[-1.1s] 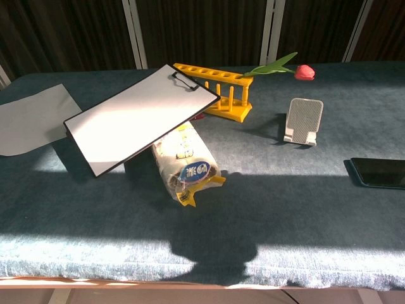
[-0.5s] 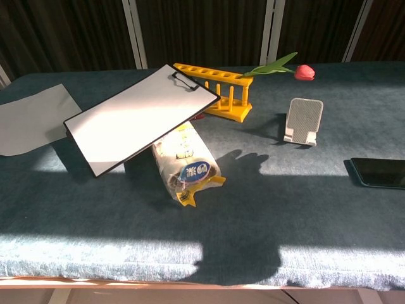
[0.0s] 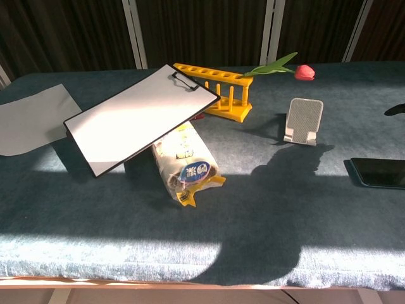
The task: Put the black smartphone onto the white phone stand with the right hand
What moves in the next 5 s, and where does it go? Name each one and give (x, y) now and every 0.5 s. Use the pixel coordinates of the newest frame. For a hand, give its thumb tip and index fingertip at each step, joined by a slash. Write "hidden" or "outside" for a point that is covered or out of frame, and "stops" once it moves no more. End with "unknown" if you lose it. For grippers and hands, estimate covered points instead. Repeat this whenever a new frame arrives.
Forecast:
black smartphone: (394, 174) (394, 174) (394, 174) (395, 174) (396, 175) (394, 170) (394, 114) (342, 47) (323, 62) (326, 83) (325, 91)
right robot hand: (404, 166)/(385, 114) (400, 187)/(376, 148) (394, 192)/(376, 159) (394, 193)/(377, 160) (395, 193)/(381, 160) (391, 187)/(380, 153) (394, 138)/(380, 96) (351, 68)/(312, 46) (331, 88)/(289, 78) (334, 105)/(293, 97) (334, 113)/(294, 105)

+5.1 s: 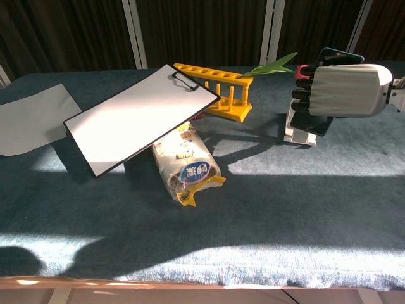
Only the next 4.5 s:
black smartphone: (325, 94) (325, 98) (324, 98) (322, 99) (322, 99) (322, 98) (320, 97) (311, 100) (308, 101) (308, 101)
right robot hand: (333, 115)/(294, 107) (333, 119)/(294, 111) (332, 119)/(292, 110) (330, 120)/(290, 109) (329, 121)/(290, 109) (329, 120)/(283, 107) (328, 118)/(271, 103) (324, 118)/(269, 105) (323, 114)/(270, 96) (339, 112)/(300, 65)

